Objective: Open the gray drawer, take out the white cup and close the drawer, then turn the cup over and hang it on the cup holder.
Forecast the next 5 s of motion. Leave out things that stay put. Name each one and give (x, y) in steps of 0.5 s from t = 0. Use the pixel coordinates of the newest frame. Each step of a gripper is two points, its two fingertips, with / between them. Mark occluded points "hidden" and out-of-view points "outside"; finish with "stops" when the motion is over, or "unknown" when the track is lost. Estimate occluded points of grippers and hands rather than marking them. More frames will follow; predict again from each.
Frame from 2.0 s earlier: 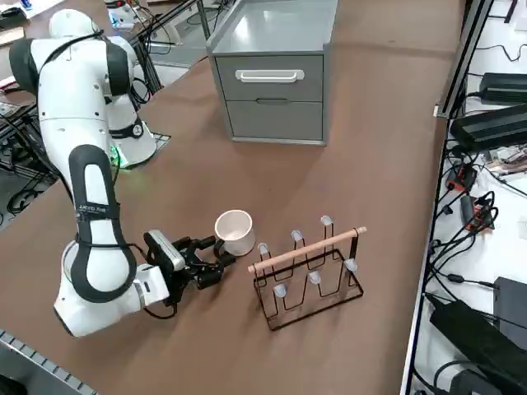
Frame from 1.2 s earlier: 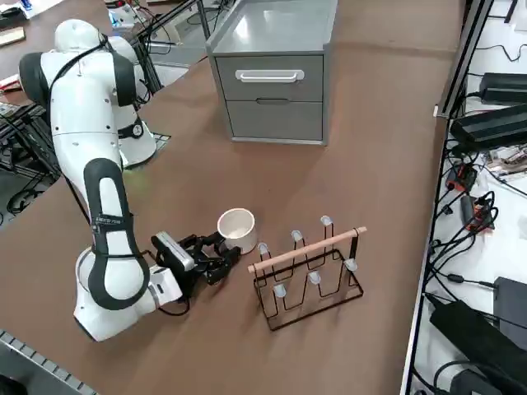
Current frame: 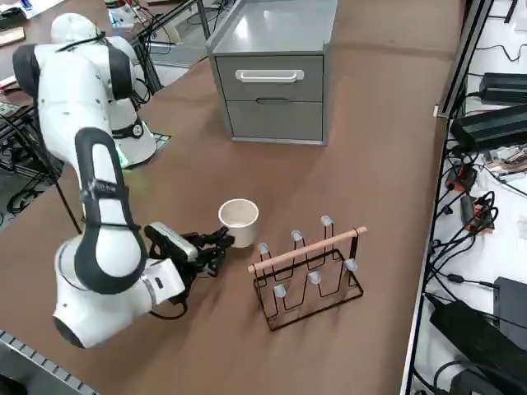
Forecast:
white cup: (238, 223) (224, 225) (211, 227) (214, 217) (235, 196) (235, 187) (235, 186) (236, 193) stops
gripper: (230, 238)/(224, 234) (185, 236)/(180, 232) (190, 232)/(183, 228) (205, 213)/(198, 209) (238, 180)/(231, 175) (239, 168)/(232, 165) (240, 166)/(233, 164) (250, 172)/(243, 171) (237, 171)/(229, 170) (239, 170)/(231, 170) (236, 176)/(228, 177)

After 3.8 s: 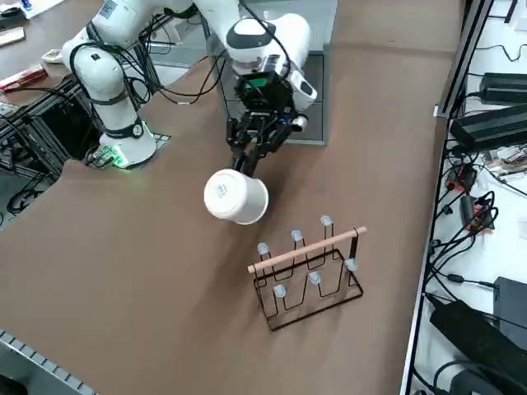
white cup: (236, 197) (236, 197) (237, 197) (237, 197) (253, 196) (263, 199) (268, 208) (273, 216) (274, 221) (274, 225) (272, 216)
gripper: (244, 175)/(236, 173) (239, 167)/(231, 167) (236, 174)/(228, 174) (241, 175)/(233, 176) (259, 171)/(250, 171) (268, 177)/(259, 179) (272, 181)/(262, 182) (275, 193)/(266, 194) (274, 195)/(264, 196) (275, 202)/(266, 203) (271, 196)/(262, 196)

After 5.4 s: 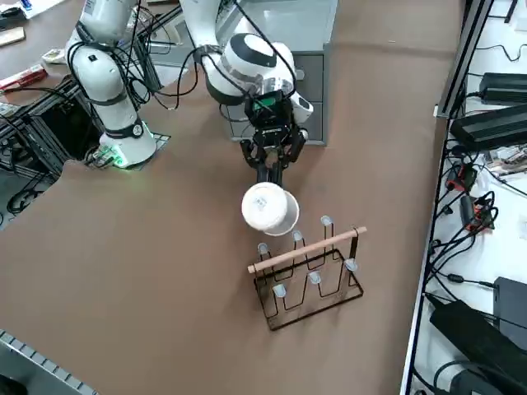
white cup: (270, 209) (277, 210) (283, 211) (289, 216) (294, 220) (297, 225) (295, 233) (293, 242) (295, 246) (298, 249) (298, 249)
gripper: (274, 186)/(265, 187) (277, 186)/(268, 187) (289, 189)/(280, 189) (293, 193)/(284, 193) (299, 197)/(291, 197) (304, 203)/(295, 203) (308, 205)/(292, 205) (318, 196)/(278, 198) (304, 162)/(268, 156) (276, 132)/(257, 119) (265, 96)/(267, 77)

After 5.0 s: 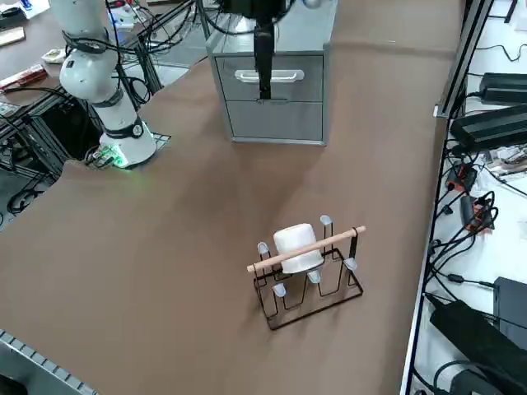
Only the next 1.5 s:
gripper: (265, 96)/(267, 77) (254, 55)/(268, 31) (249, 49)/(265, 25) (247, 46)/(264, 23)

